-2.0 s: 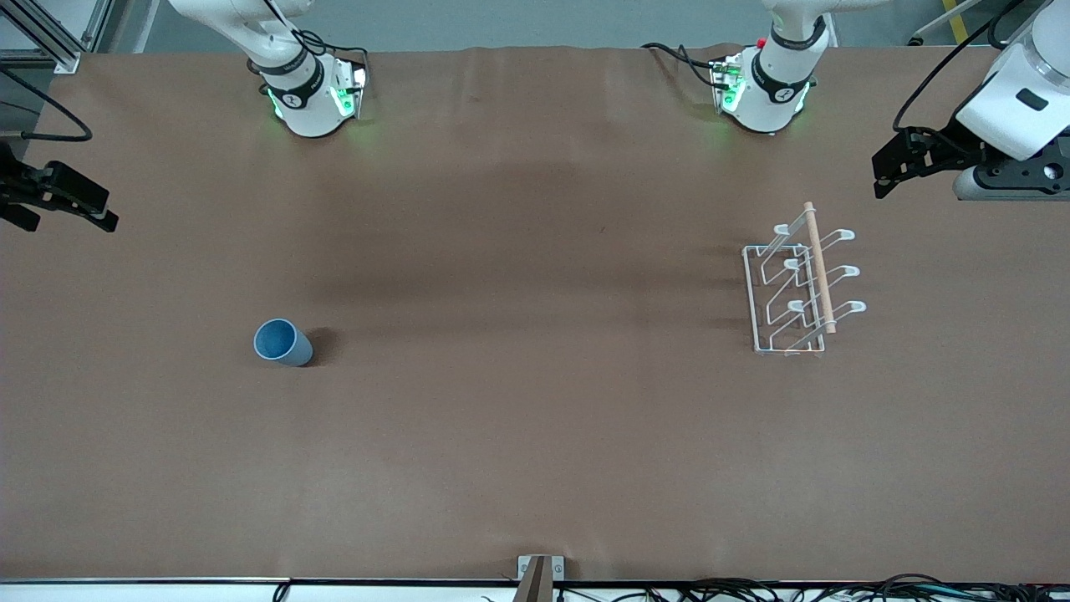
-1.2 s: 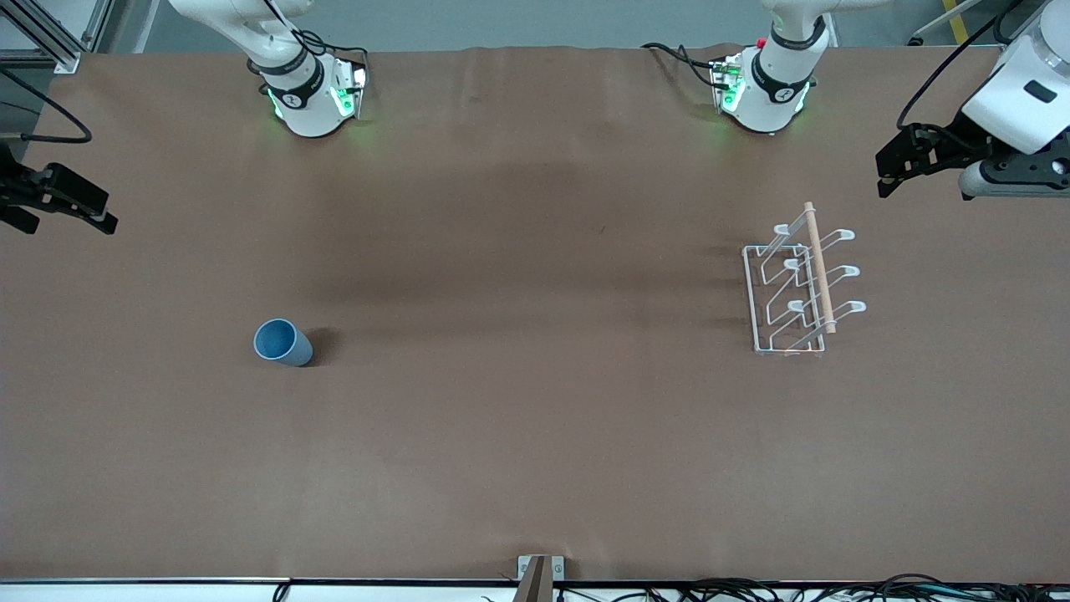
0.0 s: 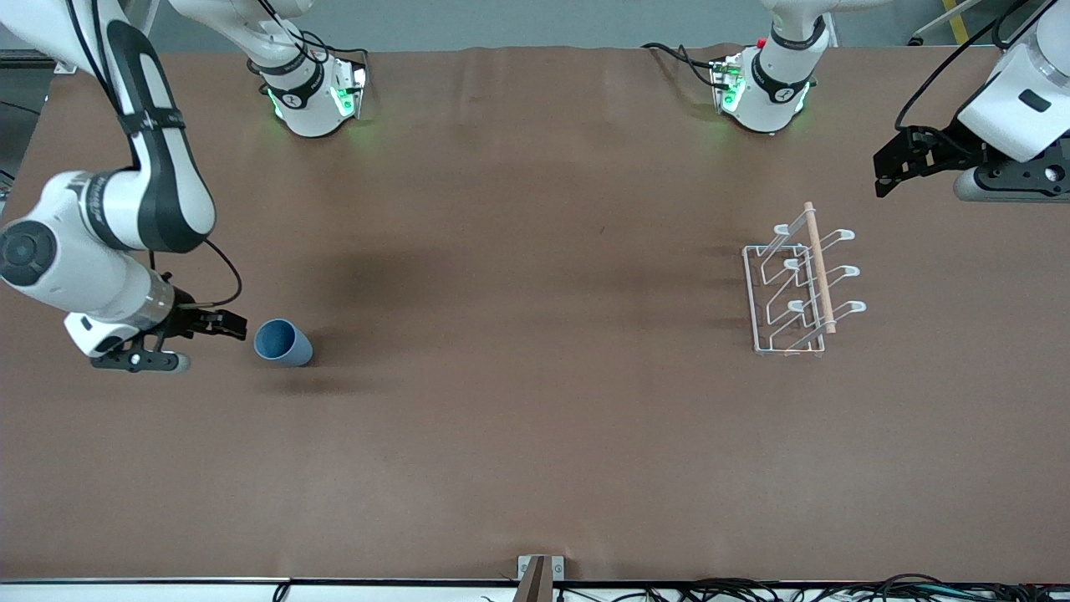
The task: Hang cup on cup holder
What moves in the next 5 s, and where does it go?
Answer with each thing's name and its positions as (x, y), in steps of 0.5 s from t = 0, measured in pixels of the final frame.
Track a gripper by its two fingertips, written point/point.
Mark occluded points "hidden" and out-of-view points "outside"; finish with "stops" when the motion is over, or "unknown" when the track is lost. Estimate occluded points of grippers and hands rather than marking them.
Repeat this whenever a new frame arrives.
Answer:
blue cup: (283, 343) (282, 345) (281, 347) (314, 328) (393, 280) (472, 232) (512, 201) (522, 188) stops
robot's left gripper: (880, 192)/(956, 194) (886, 192)/(963, 193) (886, 191)/(963, 193) (886, 191)/(963, 193) (874, 194)/(950, 198) (818, 186)/(892, 198) (667, 153)/(734, 184) (549, 129)/(600, 171) (531, 133)/(573, 181) (521, 158)/(557, 207) (514, 171)/(548, 220)
robot's right gripper: (188, 331)/(237, 333) (218, 341)/(261, 344) (245, 346)/(261, 347) (262, 343)/(265, 343) (337, 304)/(339, 303) (456, 245)/(457, 244) (501, 208)/(502, 207) (512, 199)/(513, 197) stops

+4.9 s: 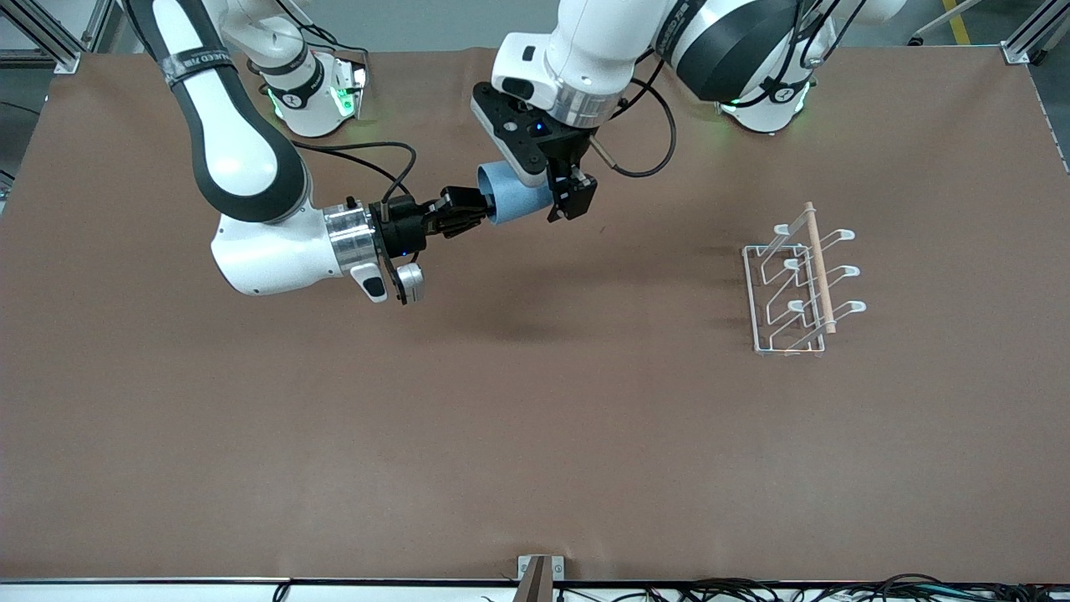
blue cup: (520, 189) (516, 193) (527, 206) (598, 230) (706, 250) (779, 265) (800, 273) (818, 280) (821, 289) (816, 295) (811, 300)
robot's left gripper: (516, 168)/(550, 218) (510, 178)/(540, 223) (519, 192)/(546, 230) (582, 213)/(612, 248) (709, 236)/(740, 269) (789, 249)/(818, 282) (812, 257)/(833, 291) (828, 266)/(843, 303) (835, 273)/(848, 311) (826, 276)/(837, 314) (826, 283)/(835, 321)
robot's right gripper: (511, 199)/(511, 198) (510, 202)/(511, 201) (508, 204)/(511, 196) (455, 261)/(468, 242) (315, 312)/(345, 296) (193, 302)/(242, 286) (123, 268)/(194, 255) (19, 257)/(104, 251) (25, 206)/(105, 204) (43, 196)/(118, 198) (50, 195)/(122, 197)

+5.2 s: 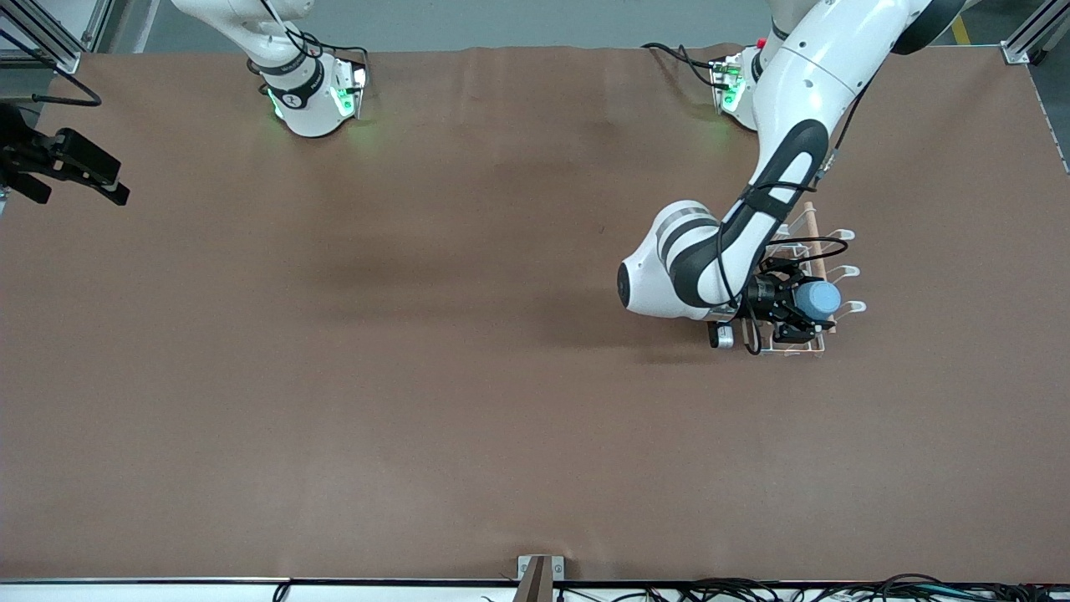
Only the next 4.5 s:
blue cup: (809, 303) (777, 316) stops
robot's left gripper: (823, 284)/(833, 323) (820, 284)/(837, 329) (807, 285)/(853, 318) (803, 300)/(874, 311) (822, 275)/(904, 278) (874, 221)/(952, 220) (870, 208)/(947, 206) (900, 204)/(979, 201) (880, 180)/(953, 178) (880, 177)/(953, 175)

